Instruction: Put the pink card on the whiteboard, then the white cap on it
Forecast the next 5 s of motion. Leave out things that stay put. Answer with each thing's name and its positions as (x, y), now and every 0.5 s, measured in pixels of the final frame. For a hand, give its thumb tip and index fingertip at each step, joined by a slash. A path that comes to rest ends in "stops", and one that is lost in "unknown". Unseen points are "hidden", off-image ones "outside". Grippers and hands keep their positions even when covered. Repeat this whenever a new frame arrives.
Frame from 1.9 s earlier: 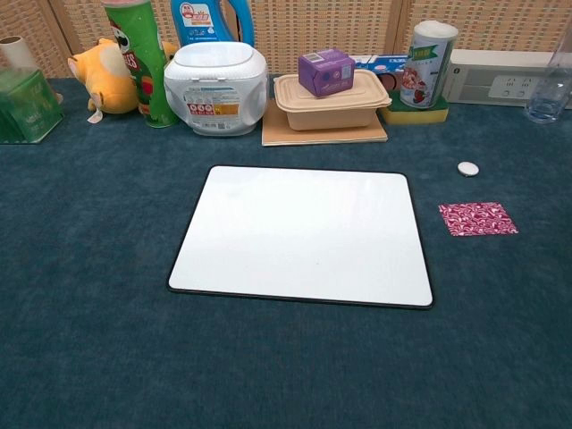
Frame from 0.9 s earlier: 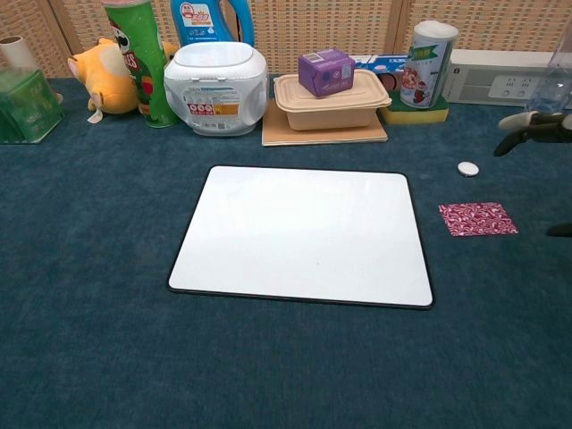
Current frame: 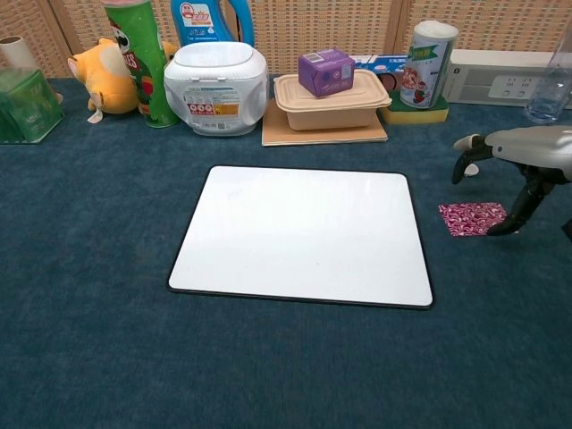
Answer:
pink patterned card: (478, 219) (478, 219) (478, 219) (478, 219) (475, 219) (454, 207) (370, 217) (309, 217) (308, 228) stops
robot hand: (489, 232)/(455, 182) (494, 237)/(464, 192) (492, 241)/(467, 199) (487, 241)/(466, 203) (482, 235)/(464, 202) (464, 223)/(445, 190) (380, 233)/(363, 198) (317, 230)/(303, 190) (327, 220)/(305, 160) (401, 174)/(385, 134) (469, 173)/(459, 144)

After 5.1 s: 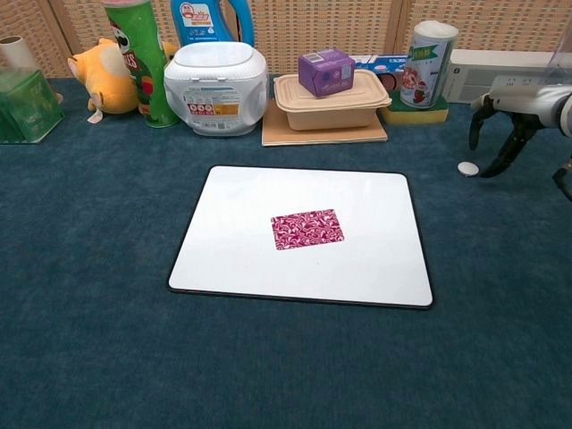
round white cap: (468, 169) (468, 169) (468, 169) (468, 169) (468, 169) (469, 169) (470, 168) (469, 167) (452, 169) (391, 189) (335, 213)
robot hand: (482, 175)/(473, 148) (468, 179)/(462, 158) (463, 180)/(460, 161) (459, 177)/(459, 162) (463, 175)/(463, 162) (468, 175)/(466, 161) (472, 177)/(468, 161) (472, 176)/(469, 160) (454, 178)/(453, 162) (397, 200)/(390, 181) (341, 223)/(335, 203)

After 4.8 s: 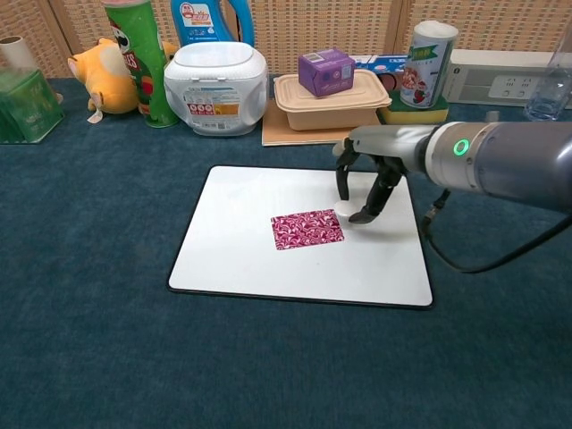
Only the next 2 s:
round white cap: (345, 208) (321, 219) (310, 219) stops
robot hand: (350, 219)/(344, 198) (326, 230)/(322, 209) (314, 229)/(311, 209) (366, 201)/(346, 145) (408, 179)/(374, 93)

